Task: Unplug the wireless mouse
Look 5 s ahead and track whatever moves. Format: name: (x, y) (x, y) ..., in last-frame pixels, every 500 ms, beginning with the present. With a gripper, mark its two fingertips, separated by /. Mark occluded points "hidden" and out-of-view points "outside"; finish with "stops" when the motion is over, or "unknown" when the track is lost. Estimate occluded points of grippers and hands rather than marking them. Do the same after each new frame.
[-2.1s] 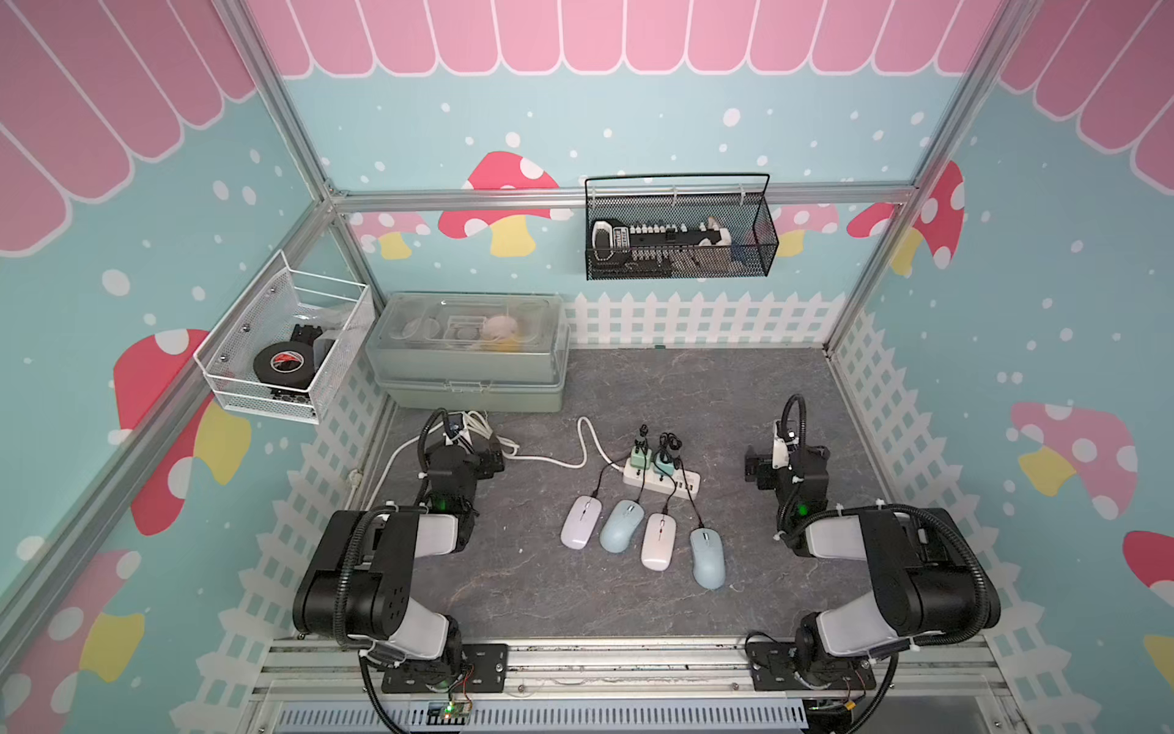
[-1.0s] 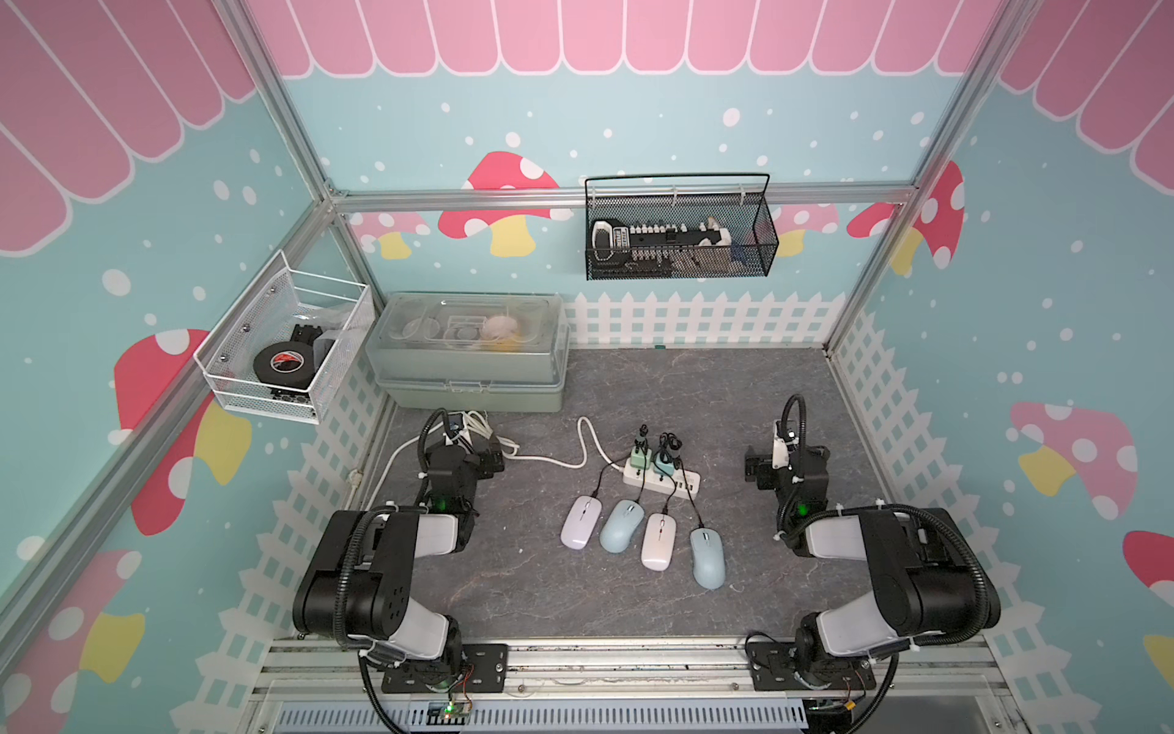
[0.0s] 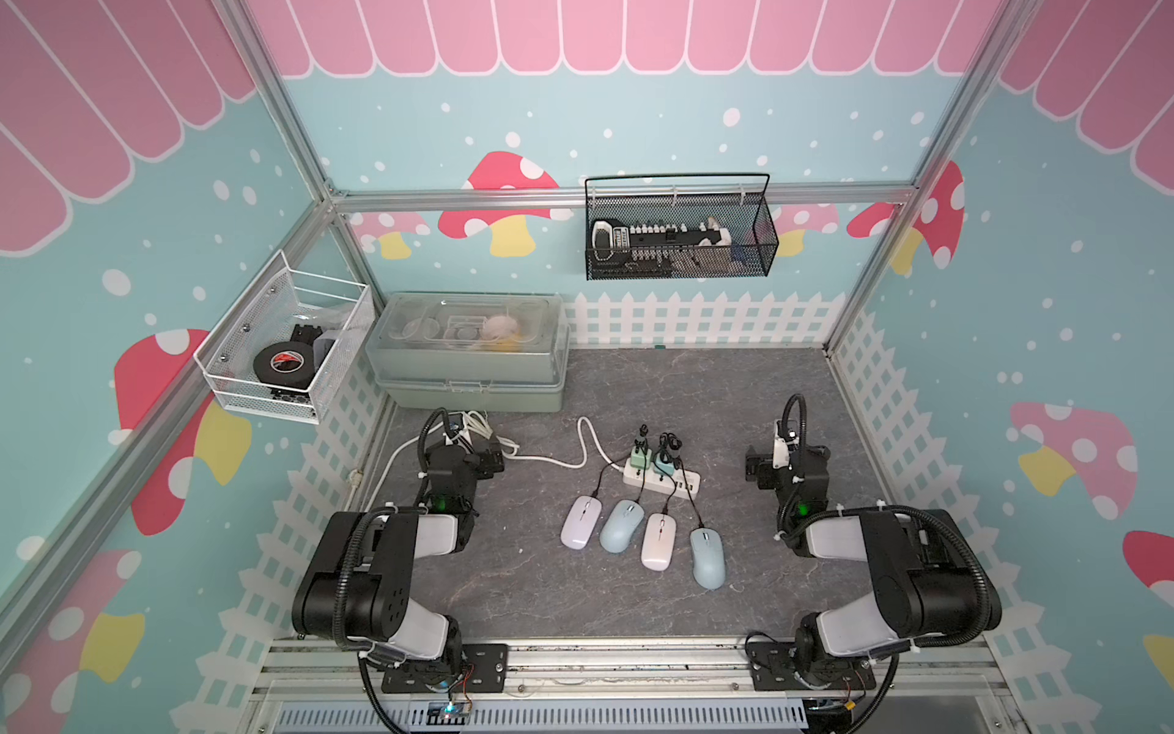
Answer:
robot's left gripper: (451, 439)/(494, 435) (477, 397)/(524, 398) (544, 419)/(589, 432) (553, 424)/(597, 433) (557, 446)/(599, 455) (575, 473)/(612, 485) (562, 497)/(599, 510) (562, 511)/(597, 524) stops
robot's right gripper: (752, 447)/(799, 445) (764, 397)/(817, 399) (710, 401)/(760, 395) (696, 422)/(744, 413) (674, 447)/(718, 439) stops

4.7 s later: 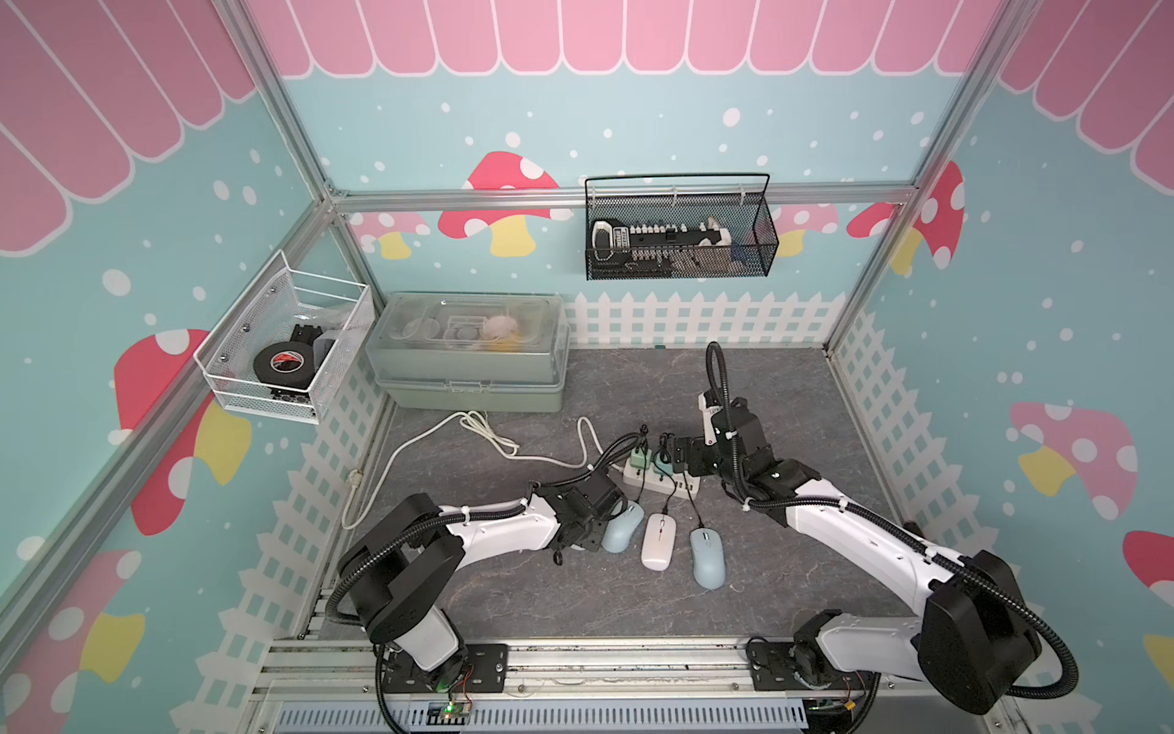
lavender wireless mouse: (581, 521) hidden (589, 477) (587, 476) (585, 475) (584, 475) (582, 475) stops
black charging cable: (613, 461) (618, 448) (618, 435) (616, 433) stops
robot's left gripper: (574, 521)/(596, 530) (571, 500)/(594, 509) (577, 486)/(600, 495) (580, 480)/(602, 489) (578, 478)/(600, 488) (575, 482)/(597, 491) (573, 479)/(595, 488) (573, 479)/(595, 488) (571, 480)/(593, 489) (564, 480)/(587, 490) (561, 479)/(584, 489)
robot's right gripper: (669, 443)/(714, 438) (662, 445)/(704, 439) (636, 436)/(664, 436) (607, 450)/(626, 451) (594, 447)/(611, 448) (590, 443)/(602, 444) (588, 445)/(594, 446) (588, 444)/(593, 445) (588, 444)/(591, 445) stops

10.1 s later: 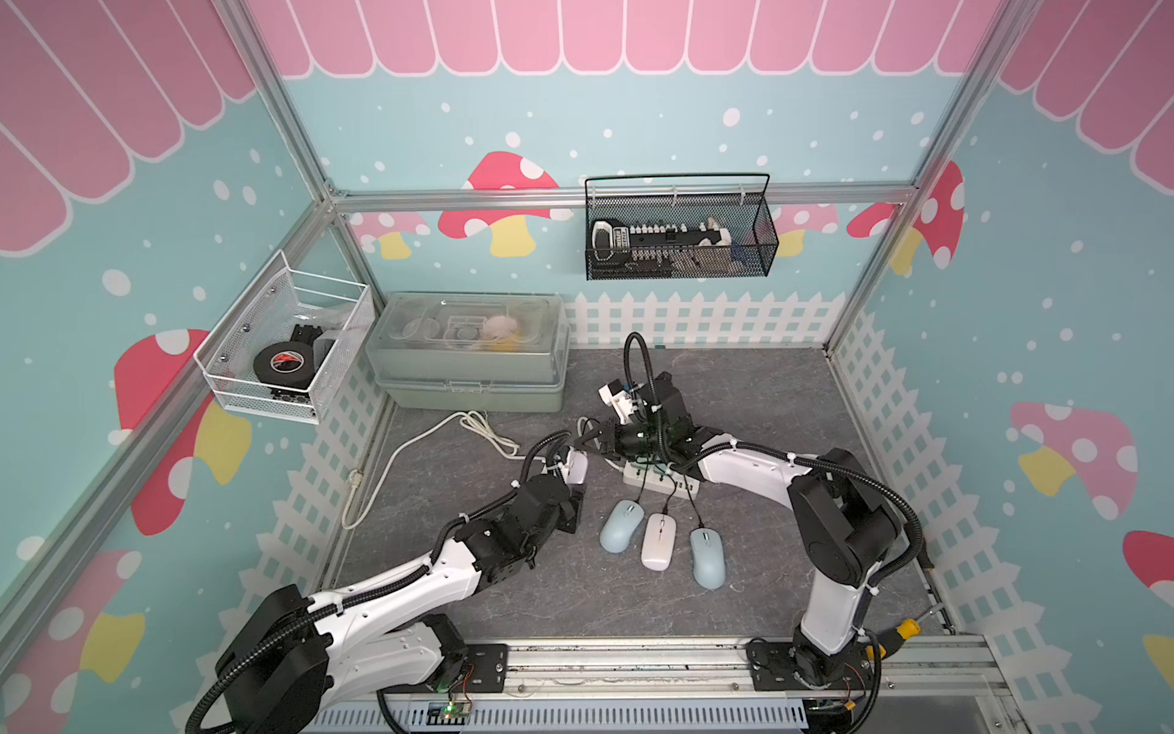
lavender wireless mouse: (574, 473) (576, 476) (575, 489) (571, 506) (554, 508) (523, 498) (504, 519) (502, 530) stops
black charging cable: (602, 431) (602, 433) (602, 434) (605, 421) (609, 404) (605, 410) (605, 412) (605, 414) (605, 421) (606, 433) (606, 446)
robot's left gripper: (560, 482)/(584, 489) (561, 487)/(586, 494) (561, 499)/(586, 504) (556, 538)/(579, 546) (549, 515)/(573, 521) (503, 496)/(528, 493) (497, 514)/(521, 506) (490, 526)/(514, 517) (488, 530)/(515, 519) (487, 533)/(518, 519) (487, 527)/(521, 512)
robot's right gripper: (577, 441)/(578, 441) (578, 445)/(578, 446) (577, 456)/(578, 456) (599, 400)/(600, 400) (584, 403)/(585, 404) (583, 420)/(584, 421) (582, 423)/(583, 423) (583, 424)/(583, 424) (586, 434)/(586, 434) (583, 439)/(592, 442) (581, 442)/(597, 445)

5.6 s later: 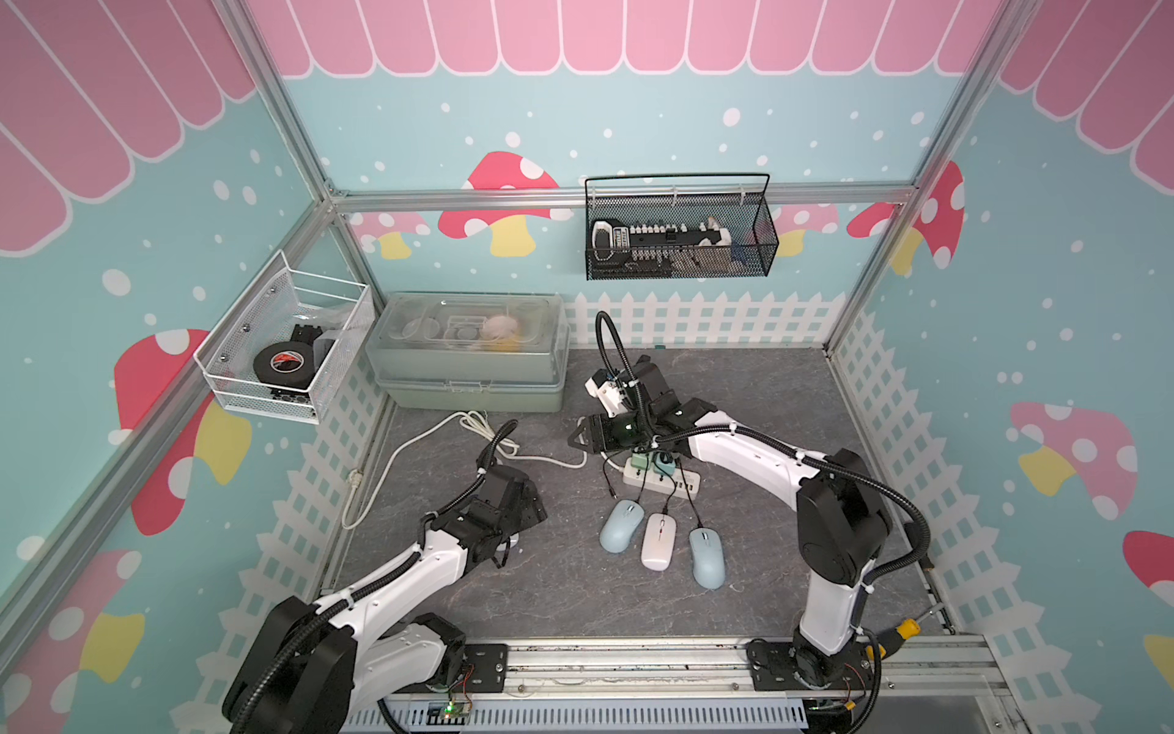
lavender wireless mouse: (501, 530) hidden hidden hidden hidden hidden hidden hidden hidden (466, 521) (466, 521)
robot's left gripper: (507, 513)/(539, 499) (525, 517)/(556, 505) (500, 526)/(532, 511) (502, 522)/(534, 507) (510, 532)/(542, 520) (502, 530)/(535, 517) (492, 527)/(525, 514) (497, 518)/(530, 505) (541, 486)/(579, 485) (585, 479)/(622, 491) (608, 495)/(636, 512)
robot's right gripper: (570, 441)/(587, 439) (573, 427)/(592, 423) (575, 432)/(594, 427) (577, 433)/(596, 429) (577, 435)/(596, 431) (578, 437)/(597, 432) (578, 437)/(597, 432) (579, 438)/(598, 433) (613, 410)/(647, 401) (658, 424)/(701, 420) (687, 430)/(731, 434)

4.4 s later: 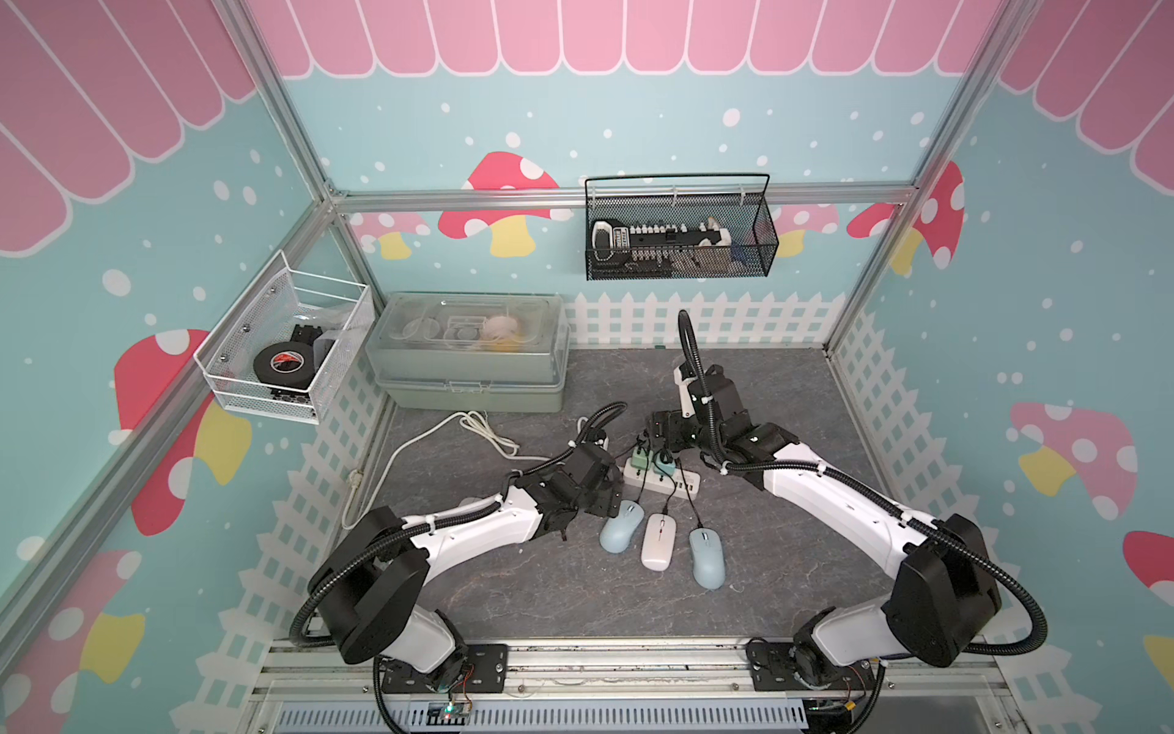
light blue wireless mouse: (622, 525) (622, 525) hidden hidden hidden hidden (605, 495) (601, 486) stops
robot's left gripper: (581, 479)/(618, 489) (603, 490)/(632, 506) (613, 505)/(640, 524) (610, 516)/(635, 536) (615, 520)/(634, 535) (600, 511)/(621, 525) (587, 500)/(609, 512) (582, 491)/(605, 502) stops
robot's right gripper: (647, 420)/(689, 415) (686, 430)/(729, 433) (688, 431)/(731, 436) (684, 438)/(726, 443) (681, 437)/(722, 442) (676, 438)/(714, 442) (653, 436)/(676, 438) (619, 448)/(631, 451) (609, 455)/(617, 458) stops

